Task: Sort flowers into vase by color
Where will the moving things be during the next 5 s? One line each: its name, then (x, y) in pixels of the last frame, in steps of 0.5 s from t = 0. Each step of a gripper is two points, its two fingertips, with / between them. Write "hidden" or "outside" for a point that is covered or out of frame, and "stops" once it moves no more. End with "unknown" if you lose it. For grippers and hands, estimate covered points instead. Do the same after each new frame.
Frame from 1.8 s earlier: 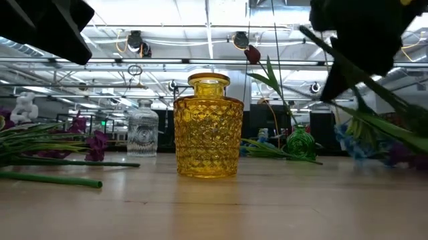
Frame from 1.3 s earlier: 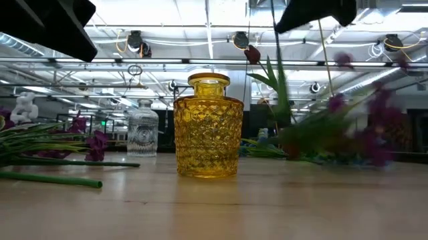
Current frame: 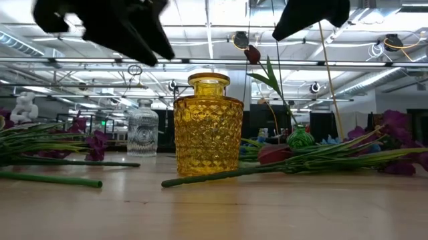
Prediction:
red tulip: (246, 154) (246, 154) (246, 154) (246, 154) (249, 152) (252, 150) (241, 145) (241, 142) stops
blue flower bunch: (313, 151) (313, 151) (313, 151) (313, 151) (313, 150) (313, 149) (308, 147) (307, 147) (308, 147) (317, 142) (328, 135)
robot's left gripper: (174, 61)/(157, 67) (209, 90)/(199, 100) (207, 150)/(197, 156) (210, 157)/(201, 162) (200, 165)/(199, 165) (208, 141)/(208, 141) (193, 115)/(193, 115) (198, 111)/(198, 111) stops
robot's right gripper: (277, 39)/(277, 39) (294, 58)/(294, 58) (299, 60)/(299, 60) (300, 50)/(300, 50) (297, 46)/(297, 46) (297, 46)/(297, 46) (297, 46)/(297, 46) (300, 120)/(299, 119) (291, 138)/(285, 132) (288, 142)/(284, 139) (290, 154)/(290, 153)

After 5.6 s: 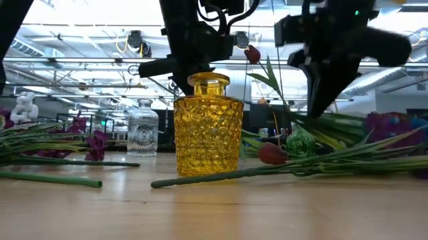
red tulip: (239, 140) (240, 116) (240, 79) (229, 65) (203, 89) (174, 121) (150, 147) (147, 148) (146, 148) (151, 141) (178, 109)
blue flower bunch: (341, 128) (341, 137) (337, 153) (336, 156) stops
purple flower bunch: (47, 141) (47, 141) (47, 141) (47, 141) (45, 142) (42, 144) (39, 145) (36, 146) (33, 147) (34, 146) (37, 143)
robot's left gripper: (199, 109)/(199, 109) (207, 91)/(207, 91) (212, 62)/(212, 62) (210, 44)/(210, 44) (207, 37)/(207, 37) (187, 106)/(184, 106) (172, 140)/(168, 143) (159, 151)/(153, 154) (149, 136)/(144, 137) (139, 155)/(134, 156) (163, 124)/(162, 123)
robot's right gripper: (311, 116)/(311, 116) (323, 111)/(322, 110) (321, 89)/(318, 88) (323, 47)/(321, 49) (301, 64)/(300, 67) (300, 55)/(299, 58) (301, 51)/(300, 54) (304, 44)/(303, 48) (305, 44)/(303, 48) (304, 42)/(303, 46) (295, 8)/(293, 14)

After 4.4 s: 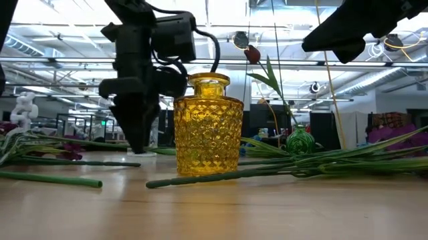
red tulip: (146, 148) (173, 115) (190, 46) (203, 9) (219, 9) (229, 10) hidden hidden hidden (327, 37) (327, 47)
robot's left gripper: (141, 153)/(135, 154) (155, 141)/(154, 141) (200, 35)/(200, 35) outside outside outside outside (210, 7)/outside (186, 26)/(182, 18) (183, 35)/(178, 29) (184, 34)/(179, 28)
robot's right gripper: (305, 44)/(303, 48) (297, 14)/(295, 20) outside outside outside outside outside outside (312, 7)/(312, 7) (326, 32)/(326, 32) (326, 38)/(326, 39)

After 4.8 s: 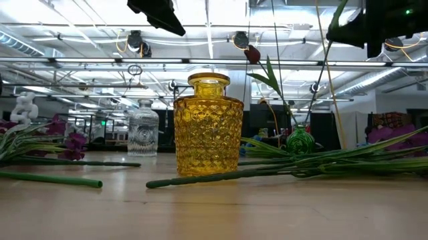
red tulip: (329, 44) (324, 51) (320, 59) (321, 67) (323, 76) (325, 77) (326, 77) stops
robot's left gripper: (184, 34)/(179, 28) (184, 34)/(179, 27) (186, 32)/(181, 26) (185, 33)/(180, 27) (179, 38)/(174, 32) (182, 52)/(179, 45) (165, 50)/(161, 36) (121, 42)/(116, 29) (112, 46)/(106, 36) (106, 70)/(99, 64) outside
robot's right gripper: (327, 38)/(327, 38) (324, 42)/(324, 42) (317, 50)/(317, 50) (311, 60)/(314, 63) (314, 61)/(323, 70) (326, 69)/(335, 77) (332, 64)/(337, 78) (344, 48)/(343, 69) (354, 62)/(353, 82) (353, 26)/(343, 57) (351, 20)/(340, 54)

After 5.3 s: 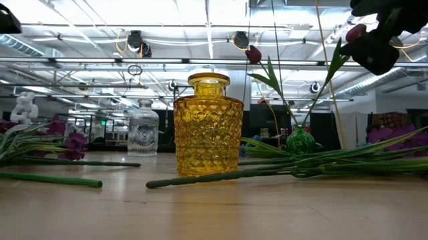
purple flower bunch: (37, 143) (37, 143) (37, 143) (37, 143) (42, 146) (53, 148) (76, 150) (90, 151) (90, 151) (91, 153) (102, 133)
leafy bunch with dark green stem: (43, 159) (43, 159) (43, 159) (43, 159) (45, 159) (50, 159) (52, 159) (52, 159) (51, 159) (47, 159) (42, 159)
robot's left gripper: outside outside outside/(11, 123) outside/(19, 124) outside/(32, 139) (24, 139)/(32, 139) (64, 120)/(64, 120) (73, 107)/(74, 107) (74, 140)/(105, 136) (77, 165)/(116, 167) (92, 163)/(95, 163)
robot's right gripper: (353, 16)/(341, 51) (353, 15)/(340, 50) (353, 15)/(340, 50) (353, 15)/(339, 50) (354, 16)/(339, 50) (354, 16)/(339, 50) (354, 16)/(339, 50) (356, 23)/(341, 55) stops

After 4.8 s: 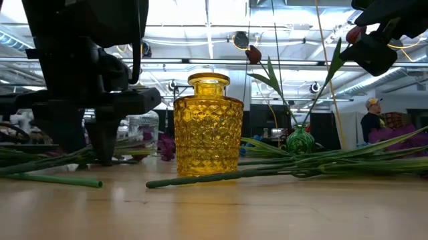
purple flower bunch: (92, 154) (117, 101) (141, 49) (160, 7) hidden hidden hidden hidden hidden hidden hidden
robot's left gripper: (85, 167)/(104, 168) (91, 144)/(95, 145) (110, 100)/(114, 99) outside outside outside outside outside outside outside outside
robot's right gripper: (356, 25)/(341, 57) (356, 26)/(342, 57) (351, 34)/(338, 64) outside outside outside outside outside outside outside outside

